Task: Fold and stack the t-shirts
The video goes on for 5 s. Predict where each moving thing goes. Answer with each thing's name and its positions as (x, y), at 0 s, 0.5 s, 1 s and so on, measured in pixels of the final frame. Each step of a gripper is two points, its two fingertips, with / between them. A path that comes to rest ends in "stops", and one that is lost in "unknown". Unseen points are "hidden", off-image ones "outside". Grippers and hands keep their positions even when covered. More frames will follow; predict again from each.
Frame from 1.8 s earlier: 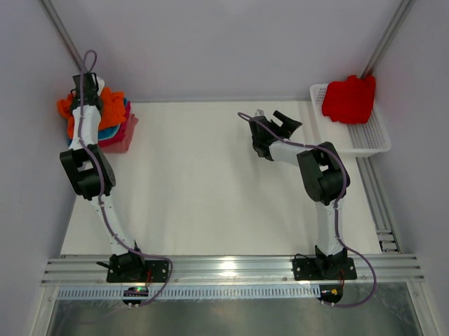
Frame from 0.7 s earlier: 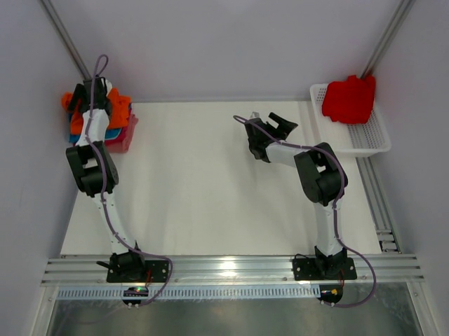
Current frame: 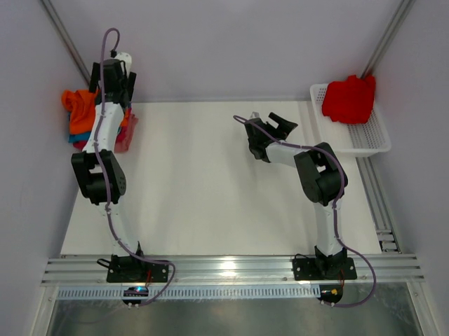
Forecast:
robot's left gripper: (95, 86)/(120, 92) (83, 99)/(107, 96) (84, 114)/(104, 106) (85, 114)/(105, 108) (87, 76)/(111, 74) (110, 101)/(129, 98) (103, 104)/(120, 100) (96, 100)/(113, 96) (94, 98)/(111, 94) (88, 97)/(107, 93) (88, 102)/(107, 98)
robot's right gripper: (286, 140)/(296, 124) (293, 143)/(304, 127) (300, 140)/(312, 124) (306, 146)/(318, 130) (305, 148)/(318, 133) (309, 148)/(323, 132) (314, 149)/(328, 133) (314, 151)/(327, 135) (313, 154)/(325, 137) (312, 158)/(325, 141) (312, 158)/(325, 142)

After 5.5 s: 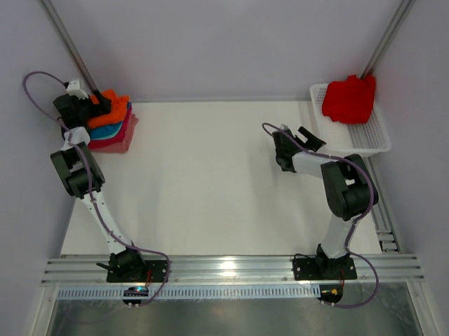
robot's left gripper: (93, 103)/(112, 100) (139, 86)/(158, 91) (163, 140)/(181, 147) (154, 140)/(175, 145) (157, 139)/(180, 145) (215, 144)/(232, 160) (241, 167)/(252, 188) (214, 153)/(231, 169) (174, 153)/(195, 164) (134, 151)/(154, 150) (139, 164)/(158, 162)
robot's right gripper: (311, 159)/(325, 143) (305, 145)/(325, 133) (301, 150)/(322, 141) (304, 139)/(330, 135) (310, 140)/(336, 140) (320, 143)/(345, 146) (318, 142)/(344, 145) (317, 143)/(342, 146) (312, 150)/(336, 152) (317, 161)/(341, 163) (313, 163)/(336, 165)

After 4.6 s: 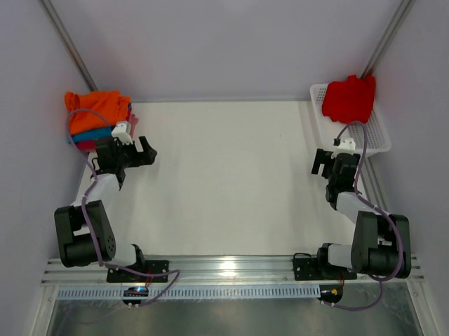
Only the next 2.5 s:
robot's left gripper: (136, 154)/(156, 152) (137, 166)/(157, 163) (142, 175)/(163, 174) (140, 165)/(162, 165) stops
robot's right gripper: (318, 162)/(342, 165) (312, 162)/(336, 164) (317, 161)/(340, 165) (295, 173)/(316, 165) (299, 170)/(322, 165) (295, 170)/(317, 166)

